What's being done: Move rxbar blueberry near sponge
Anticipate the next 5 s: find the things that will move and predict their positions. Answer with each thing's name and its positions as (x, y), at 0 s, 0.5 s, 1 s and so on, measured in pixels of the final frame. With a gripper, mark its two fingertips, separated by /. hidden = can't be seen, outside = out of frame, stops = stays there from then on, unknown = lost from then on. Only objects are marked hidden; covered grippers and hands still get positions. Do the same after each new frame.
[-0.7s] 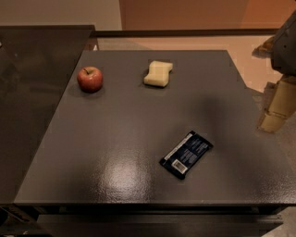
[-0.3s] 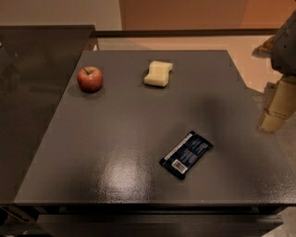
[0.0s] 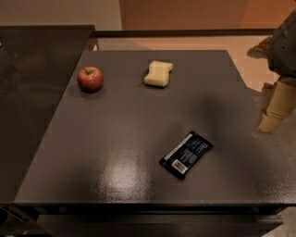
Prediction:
robot gripper: (247, 55)/(257, 134) (236, 56)/(250, 137) (220, 62)/(242, 142) (204, 70)/(234, 149) (191, 80)/(230, 158) (183, 89)/(226, 164) (176, 98)/(221, 170) (168, 109)/(218, 178) (165, 124)/(214, 181) (166, 135)/(206, 180) (171, 143)/(195, 172)

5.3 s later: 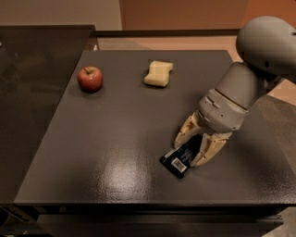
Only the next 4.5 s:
dark blue snack bar: (186, 154) (197, 140) (203, 120) (201, 105) (198, 91) (193, 80) (190, 77) (187, 76) (185, 77) (185, 83)
robot gripper: (175, 147)/(191, 166) (185, 133)/(198, 152) (192, 113)/(201, 131) (192, 98)/(196, 113) (190, 84)/(190, 96) (186, 74)/(186, 84) (184, 71)/(183, 80) (182, 71)/(180, 80) (180, 70)/(179, 80) (180, 68)/(177, 81)

